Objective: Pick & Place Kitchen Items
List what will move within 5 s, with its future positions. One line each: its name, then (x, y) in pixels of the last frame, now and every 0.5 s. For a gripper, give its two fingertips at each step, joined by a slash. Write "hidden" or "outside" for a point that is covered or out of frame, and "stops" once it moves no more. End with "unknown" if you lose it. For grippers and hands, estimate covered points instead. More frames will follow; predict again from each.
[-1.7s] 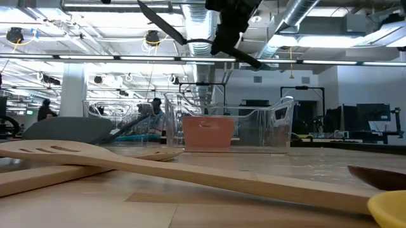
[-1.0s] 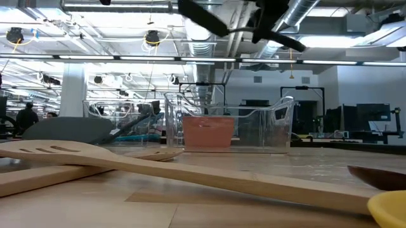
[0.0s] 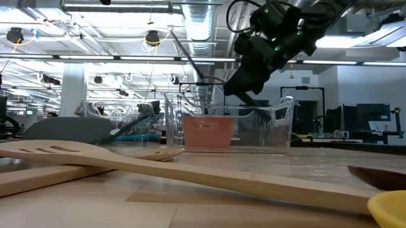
black spatula with metal neck: (222, 84) (222, 106) (222, 125) stops
robot's right gripper: (223, 90)/(224, 93) (227, 117)/(227, 120) (227, 118)/(227, 123) (224, 69)/(223, 78) (221, 43)/(222, 52) (220, 45)/(220, 52) (215, 36)/(215, 42) (229, 42)/(228, 43) (253, 0)/(253, 1) outside (306, 0)/(306, 0)

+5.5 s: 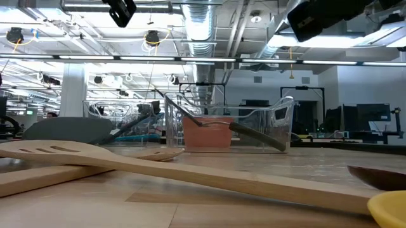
robot's left gripper: outside outside outside outside outside outside outside outside (176, 66)/(176, 65) (143, 121)/(125, 113) (145, 151)/(110, 143)
robot's right gripper: (309, 10)/(309, 10) (303, 15)/(303, 15) (310, 12)/(310, 12) outside outside outside outside outside outside (357, 3)/(357, 3) (358, 6)/(358, 6)

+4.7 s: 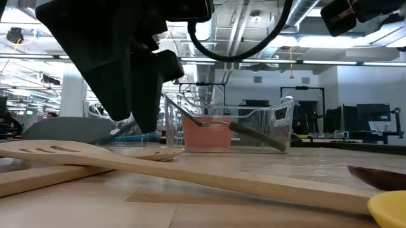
light wooden slotted spoon: (178, 172) (181, 172) (185, 171) (171, 161) (103, 31) hidden hidden (164, 13) (156, 44) (145, 70) (134, 96)
dark brown wooden spoon: (384, 179) (384, 178) (383, 177) (371, 161) (368, 162) stops
robot's left gripper: (147, 131)/(121, 120) (137, 178)/(100, 182) (135, 195)/(116, 204) (122, 176)/(111, 177) (150, 17)/(142, 5) outside outside (175, 9)/(177, 9) (159, 46)/(161, 46) (145, 77)/(147, 77) (135, 102)/(137, 102)
robot's right gripper: (358, 5)/(358, 5) (358, 6)/(358, 6) (358, 6)/(358, 6) (358, 6)/(358, 6) (358, 6)/(358, 6) (358, 5)/(358, 5) (358, 5)/(358, 5) (360, 9)/(360, 9) (361, 12)/(361, 12) (363, 16)/(363, 16) (363, 16)/(363, 16)

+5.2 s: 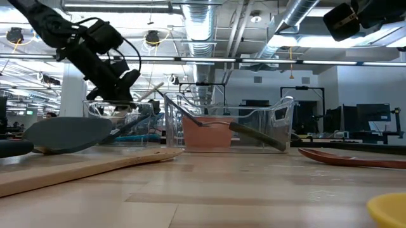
light wooden slotted spoon: (130, 106) (126, 115) (126, 123) stops
robot's left gripper: (132, 109)/(135, 108) (125, 119)/(128, 118) (129, 112)/(137, 109) (147, 68)/(149, 61) (142, 14)/(142, 14) (140, 7)/(140, 7) (144, 34)/(144, 34) (144, 15)/(144, 15) outside stops
robot's right gripper: (363, 16)/(363, 16) (363, 16)/(363, 16) (364, 16)/(364, 16) (363, 15)/(363, 15) outside outside outside outside (247, 13)/(247, 13) outside (252, 13)/(252, 13)

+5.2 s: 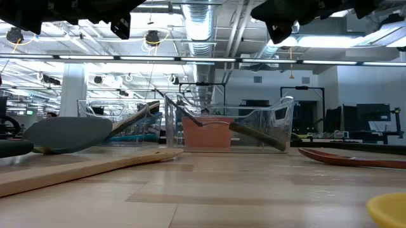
dark brown wooden spoon: (368, 162) (368, 162) (368, 162) (368, 162) (368, 162) (368, 162) (368, 162) (363, 163) (336, 162) (301, 150) (287, 156)
robot's left gripper: outside outside outside outside outside (193, 11)/(193, 10) (186, 10)/(186, 10) (164, 2)/(164, 2) outside stops
robot's right gripper: (252, 14)/(252, 14) (251, 14)/(251, 14) (251, 28)/(251, 28) (290, 34)/(290, 34) (331, 24)/(331, 24) (353, 70)/(353, 70) (337, 128)/(337, 128) (324, 161)/(324, 161) (261, 160)/(261, 160) (222, 158)/(222, 158) (218, 156)/(218, 156)

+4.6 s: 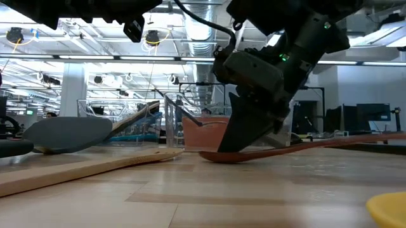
black spatula with metal neck: (222, 125) (222, 125) (222, 125) (222, 125) (222, 125) (221, 124) (216, 123) stops
dark brown wooden spoon: (294, 148) (285, 158) (282, 160) stops
clear plastic bin: (228, 126) (228, 126) (228, 126) (228, 126) (228, 126) (227, 126) (223, 124) stops
robot's left gripper: outside outside outside outside (193, 15)/(193, 15) (226, 71)/(226, 71) (212, 99)/(212, 98) (223, 72)/(223, 71) (227, 77)/(227, 77) (248, 116)/(248, 116) (258, 82)/(258, 82)
robot's right gripper: (221, 157)/(221, 157) (213, 150)/(213, 150) (237, 95)/(237, 95) outside outside (315, 33)/(315, 33) (303, 71)/(303, 71) (305, 72)/(305, 72) (303, 64)/(303, 64) stops

